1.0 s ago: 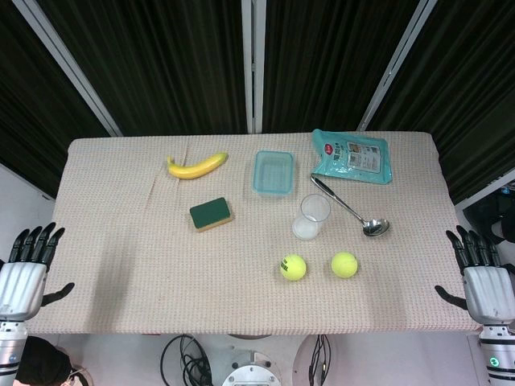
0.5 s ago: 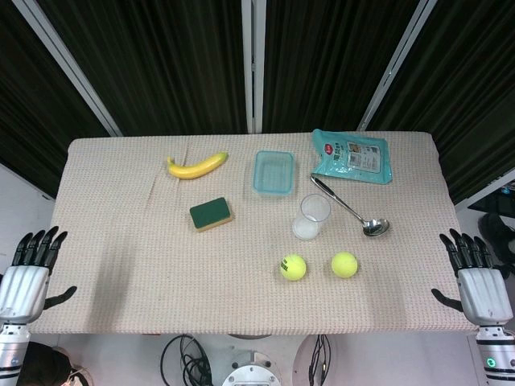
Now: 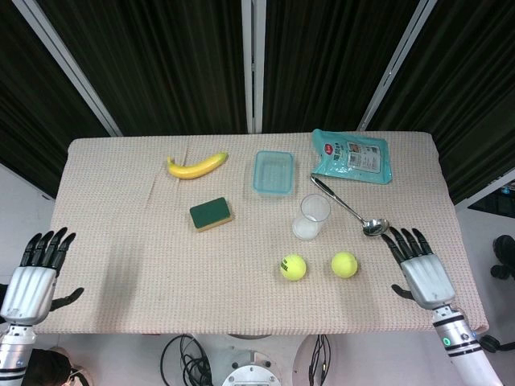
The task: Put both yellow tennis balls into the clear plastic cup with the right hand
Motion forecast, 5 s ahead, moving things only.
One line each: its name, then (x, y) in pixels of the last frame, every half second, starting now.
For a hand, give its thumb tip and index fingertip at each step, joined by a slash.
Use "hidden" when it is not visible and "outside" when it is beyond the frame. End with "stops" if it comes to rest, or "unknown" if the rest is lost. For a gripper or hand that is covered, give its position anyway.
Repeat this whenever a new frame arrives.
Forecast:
plain yellow tennis ball: (344, 265) (344, 265) (346, 256) (346, 234) (325, 209) (314, 212) (307, 227) (308, 226) (308, 226) (308, 226) hidden
yellow tennis ball with black logo: (293, 267) (293, 267) (293, 267) (293, 267) (293, 267) (293, 267) (293, 267) (293, 267) (291, 265) (287, 261) (293, 220)
left robot hand: (83, 289)/(75, 234) (80, 291)/(71, 236) (77, 292)/(68, 237) (77, 293)/(68, 237) (76, 293)/(67, 237) (75, 293)/(64, 236) (74, 293)/(63, 237) (73, 294)/(63, 238) stops
right robot hand: (393, 286)/(382, 235) (348, 279)/(332, 236) (341, 270)/(327, 239) (339, 246)/(332, 224) (320, 222)/(310, 197) (311, 225)/(297, 191) (303, 252)/(276, 210) (301, 286)/(266, 254) (306, 284)/(277, 254) (297, 275)/(274, 251) (299, 234)/(283, 207)

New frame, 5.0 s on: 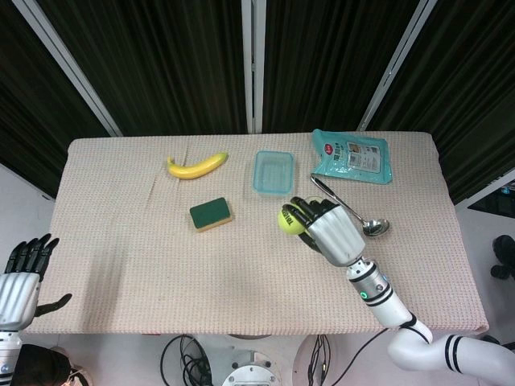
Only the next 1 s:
yellow tennis ball with black logo: (293, 220) (323, 197) (316, 209)
right robot hand: (299, 234)/(283, 207) (325, 211)/(318, 182) (321, 223)/(310, 178)

